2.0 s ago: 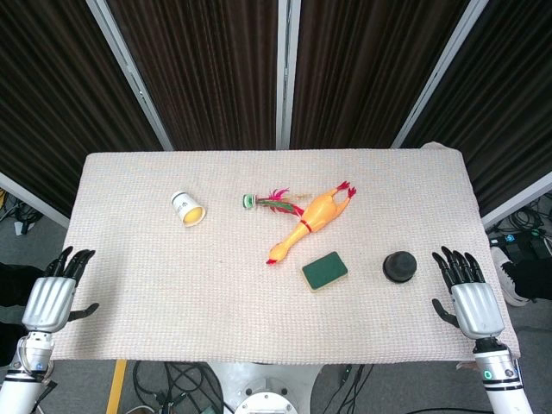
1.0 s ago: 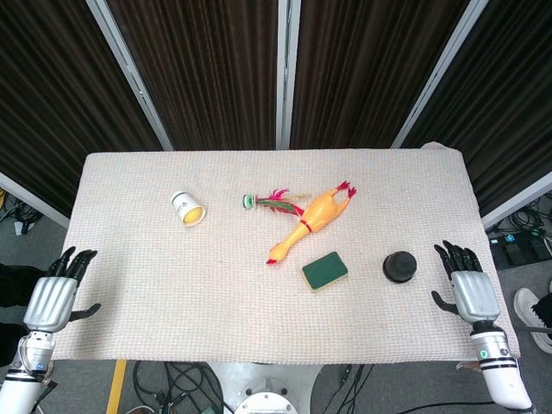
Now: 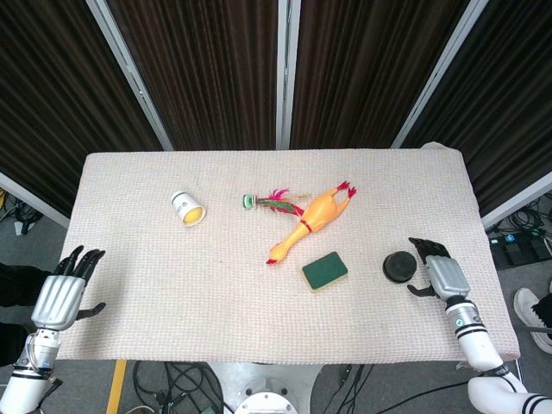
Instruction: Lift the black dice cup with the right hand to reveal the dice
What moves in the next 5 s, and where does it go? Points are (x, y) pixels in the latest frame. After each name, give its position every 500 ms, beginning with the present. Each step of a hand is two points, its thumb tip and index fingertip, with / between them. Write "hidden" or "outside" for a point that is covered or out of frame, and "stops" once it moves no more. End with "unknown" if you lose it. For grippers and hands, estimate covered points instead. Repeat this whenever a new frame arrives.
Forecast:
black dice cup: (400, 267) (400, 267) (400, 267) (400, 267) (400, 266) (400, 264) (394, 252) (387, 223) (379, 230) (399, 219) (369, 230)
black dice tray: (398, 267) (398, 267) (398, 267) (398, 267) (398, 267) (398, 265) (392, 253) (385, 223) (377, 230) (396, 219) (368, 230)
right hand: (408, 286)/(409, 239) (404, 284)/(406, 238) (401, 285)/(402, 239) (398, 284)/(398, 239) (396, 282)/(398, 238) (397, 279)/(399, 235) (391, 269)/(392, 222) (382, 245)/(388, 188) (377, 250)/(375, 199) (392, 241)/(400, 188) (368, 249)/(364, 201)

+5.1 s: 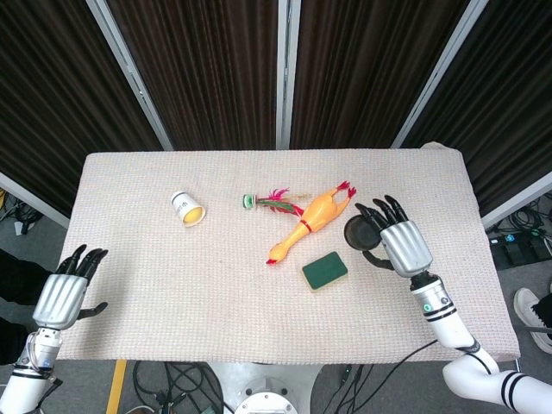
black dice cup: (363, 232) (391, 213) (367, 248) (369, 234) (371, 228) (367, 236) (349, 254) (350, 252) (368, 242) (368, 243) (369, 248)
black dice tray: (362, 233) (388, 213) (366, 249) (368, 235) (371, 229) (366, 237) (348, 255) (349, 253) (367, 243) (367, 244) (368, 249)
left hand: (107, 304)/(108, 250) (109, 304)/(109, 251) (110, 307)/(113, 253) (112, 308)/(114, 255) (113, 309)/(115, 256) (114, 309)/(117, 255) (116, 308)/(118, 256) (116, 310)/(119, 256) (116, 311)/(120, 258) (115, 312)/(118, 260) (113, 312)/(115, 260)
right hand: (363, 251)/(356, 204) (383, 236)/(393, 184) (368, 266)/(359, 225) (370, 254)/(360, 208) (372, 248)/(363, 202) (369, 255)/(358, 211) (353, 274)/(336, 234) (353, 270)/(339, 231) (369, 259)/(362, 219) (368, 259)/(362, 221) (368, 264)/(363, 227)

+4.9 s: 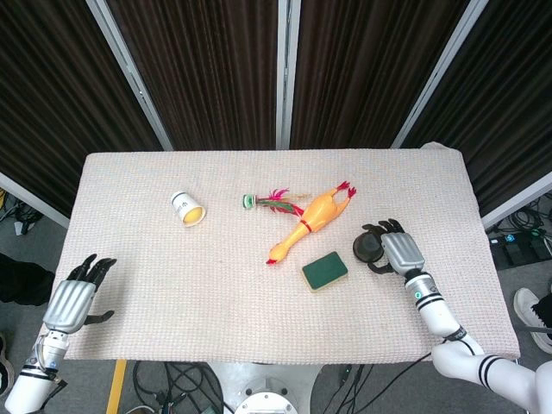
black dice cup: (369, 248) (368, 251) (367, 254) (367, 254) (367, 254) (367, 254) (367, 253) (368, 249) (380, 241) (417, 248) (422, 255)
right hand: (368, 263)/(363, 227) (368, 267)/(362, 230) (368, 274)/(361, 226) (370, 272)/(362, 223) (367, 271)/(361, 222) (365, 269)/(359, 222) (367, 267)/(360, 221) (366, 264)/(361, 216) (376, 256)/(376, 207) (413, 262)/(418, 214) (421, 270)/(425, 216)

